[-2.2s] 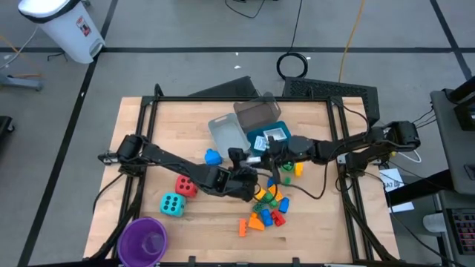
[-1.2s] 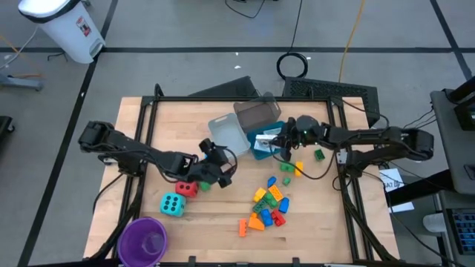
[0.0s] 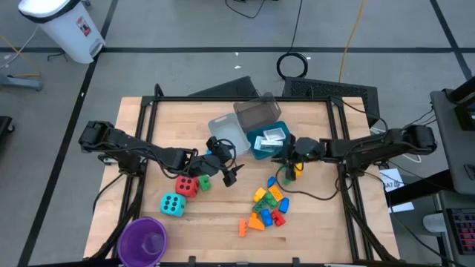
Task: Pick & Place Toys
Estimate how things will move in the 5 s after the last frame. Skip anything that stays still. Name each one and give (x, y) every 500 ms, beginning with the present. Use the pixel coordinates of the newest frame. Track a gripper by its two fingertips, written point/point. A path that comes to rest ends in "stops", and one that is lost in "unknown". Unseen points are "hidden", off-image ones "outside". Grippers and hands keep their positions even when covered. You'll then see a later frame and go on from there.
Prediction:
red foam die: (186, 186) (186, 186) (186, 186) (186, 186) (186, 186) (186, 186) (187, 186) (188, 184) (190, 181) (201, 171) (222, 149)
green toy block: (204, 182) (204, 182) (204, 182) (204, 182) (204, 182) (204, 182) (204, 182) (204, 182) (208, 183) (216, 184) (222, 185)
robot's left gripper: (236, 147)/(245, 164) (236, 147)/(245, 164) (236, 145)/(245, 162) (236, 144)/(245, 161) (236, 144)/(245, 161) (214, 148)/(224, 164) (186, 177)/(190, 195) (188, 178)/(189, 194) (188, 179)/(190, 191) (199, 171)/(201, 183) (219, 148)/(220, 158)
robot's right gripper: (271, 159)/(271, 158) (276, 130)/(276, 130) (288, 144)/(289, 143) (303, 152)/(311, 145) (315, 154)/(325, 149) (309, 156)/(317, 149) (304, 155)/(312, 148) (302, 154)/(310, 148) (302, 154)/(311, 148) (302, 154)/(310, 148) (300, 157)/(307, 150)

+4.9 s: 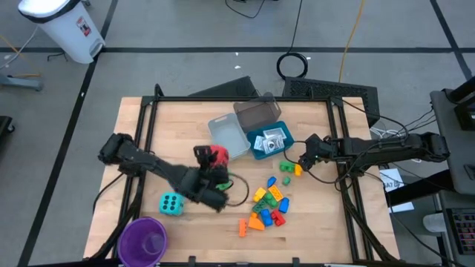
red foam die: (217, 156) (240, 121) (249, 110) (247, 115) (245, 117) stops
robot's left gripper: (214, 154)/(217, 164) (242, 117)/(244, 127) (246, 105)/(248, 114) (246, 109)/(249, 118) (245, 109)/(248, 118) (241, 107)/(247, 120) (234, 105)/(238, 122) (187, 165)/(199, 180) (156, 195)/(172, 203) (176, 200)/(190, 209) (212, 201)/(221, 215)

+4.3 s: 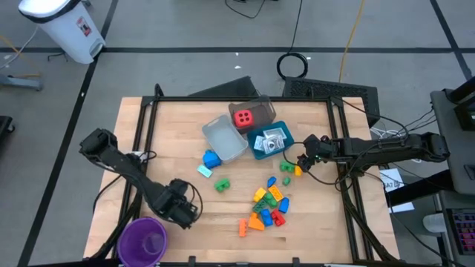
turquoise foam die: hidden hidden (197, 202) (198, 203) (200, 205) (202, 205) (212, 202) (222, 199) (233, 197) (233, 196) (229, 199)
robot's left gripper: (170, 202)/(186, 210) (201, 199)/(212, 210) (208, 198)/(217, 213) (180, 196)/(193, 207) (182, 198)/(193, 206) (193, 201)/(202, 209) (202, 199)/(208, 203) (213, 198)/(216, 201) (226, 193)/(228, 198) stops
robot's right gripper: (298, 156)/(305, 149) (298, 156)/(305, 149) (297, 156)/(304, 149) (297, 156)/(304, 149) (297, 156)/(304, 149) (296, 156)/(304, 149) (296, 156)/(304, 149) (287, 160)/(292, 152) (273, 193)/(270, 178) (248, 204)/(243, 181) (235, 202)/(232, 188)

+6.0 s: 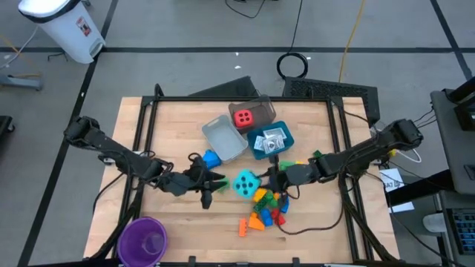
turquoise foam die: (246, 184) (256, 133) (260, 111) stops
green toy block: (287, 166) (287, 166) (287, 166) (287, 166) (287, 166) (287, 166) (287, 166) (287, 166) (286, 166) (281, 167) (274, 168)
robot's left gripper: (226, 177)/(228, 183) (227, 168)/(230, 176) (228, 163)/(231, 173) (228, 160)/(231, 169) (228, 159)/(231, 170) (231, 160)/(235, 168) (232, 162)/(236, 171) (232, 161)/(236, 169) (232, 160)/(236, 167) (240, 160)/(244, 170) (261, 175)/(262, 191)
robot's right gripper: (256, 183)/(255, 178) (264, 131)/(265, 127) (268, 111)/(269, 109) (267, 115)/(269, 109) (268, 119)/(271, 112) (287, 148)/(290, 140) (312, 153)/(318, 146) (313, 158)/(324, 152) (307, 161)/(312, 157) (287, 157)/(289, 155) (271, 174)/(271, 170)

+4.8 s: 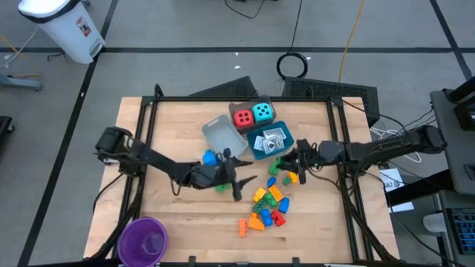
green toy block: (275, 167) (272, 169) (266, 175) (264, 179) hidden hidden (269, 168) (271, 162) (272, 164) (272, 171) (271, 181)
robot's left gripper: (254, 165)/(258, 178) (267, 173)/(269, 189) (268, 177)/(268, 193) (268, 182)/(268, 194) (268, 185)/(268, 191) (268, 185)/(268, 191) (266, 186)/(266, 193) (266, 182)/(266, 192) stops
robot's right gripper: (276, 164)/(276, 160) (266, 180)/(265, 176) (258, 184)/(257, 180) (256, 186)/(255, 182) (256, 186)/(255, 181) (257, 188)/(255, 181) (258, 191)/(256, 181) (266, 178)/(267, 167) (270, 169)/(273, 159) (270, 183)/(270, 173) (268, 186)/(268, 175)

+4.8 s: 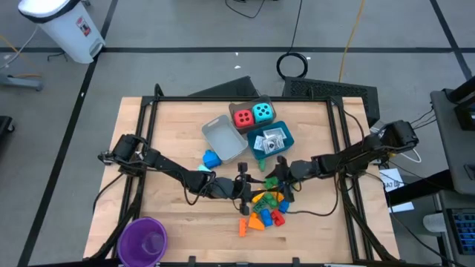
green toy block: (272, 182) (269, 180) (269, 178) (269, 177) (269, 178) (267, 179) (266, 180) (266, 183) (266, 182) (266, 179) (261, 170)
robot's left gripper: (266, 183)/(266, 190) (266, 183)/(266, 190) (266, 182)/(266, 190) (265, 176)/(267, 184) (265, 179)/(266, 193) (265, 177)/(266, 191) (263, 170)/(266, 184) (266, 177)/(267, 194) (266, 179)/(267, 189) (267, 179)/(268, 188) (266, 176)/(266, 179)

